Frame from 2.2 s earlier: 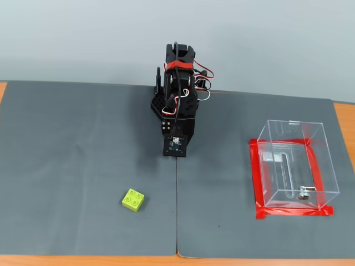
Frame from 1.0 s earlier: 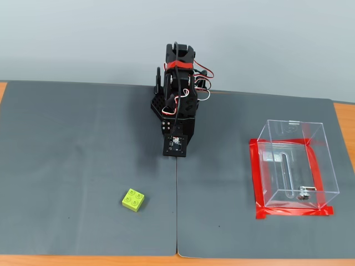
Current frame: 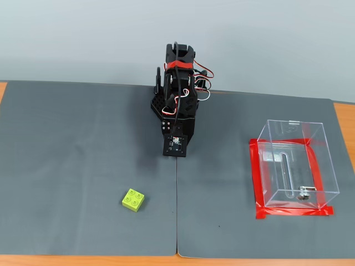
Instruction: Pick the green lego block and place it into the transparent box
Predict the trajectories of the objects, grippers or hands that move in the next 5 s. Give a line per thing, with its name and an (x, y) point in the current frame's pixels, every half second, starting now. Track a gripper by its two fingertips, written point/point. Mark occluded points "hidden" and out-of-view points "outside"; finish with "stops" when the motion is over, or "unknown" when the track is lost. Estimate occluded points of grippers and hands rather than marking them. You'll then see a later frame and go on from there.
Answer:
gripper: (177, 157)/(173, 157) (177, 157)/(173, 157) (177, 157)/(173, 157) (177, 160)/(173, 159) (178, 166)/(174, 165) (173, 175)/(169, 174) (155, 187)/(151, 187) (160, 193)/(139, 188) (150, 197)/(130, 191) (148, 201)/(128, 194) (146, 204)/(127, 197)

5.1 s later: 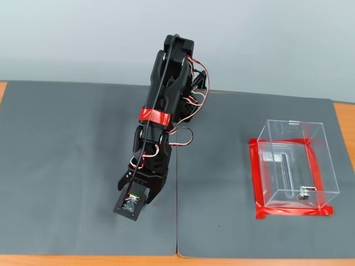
green lego block: (133, 200) (133, 200) (134, 201) (132, 201) (132, 186) (194, 175) (252, 161) (281, 150) (304, 141) (291, 163) (287, 171)
gripper: (147, 204)/(127, 197) (143, 203)/(124, 195) (143, 203)/(134, 199) (142, 203)/(132, 200) (140, 191)/(128, 187) (193, 178)/(181, 178) (260, 160)/(250, 164) (288, 136)/(282, 142) (305, 136)/(300, 143) (306, 134)/(299, 146) (306, 133)/(299, 146)

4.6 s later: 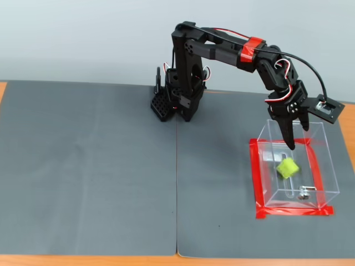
gripper: (306, 133)/(299, 146) (306, 133)/(300, 144) (296, 136)/(296, 136) (260, 141)/(260, 141) (209, 122)/(209, 122) (184, 136)/(184, 136) (182, 147)/(182, 147) (180, 159)/(179, 159) (180, 164)/(180, 164) (180, 159)/(180, 159) (182, 156)/(182, 156)

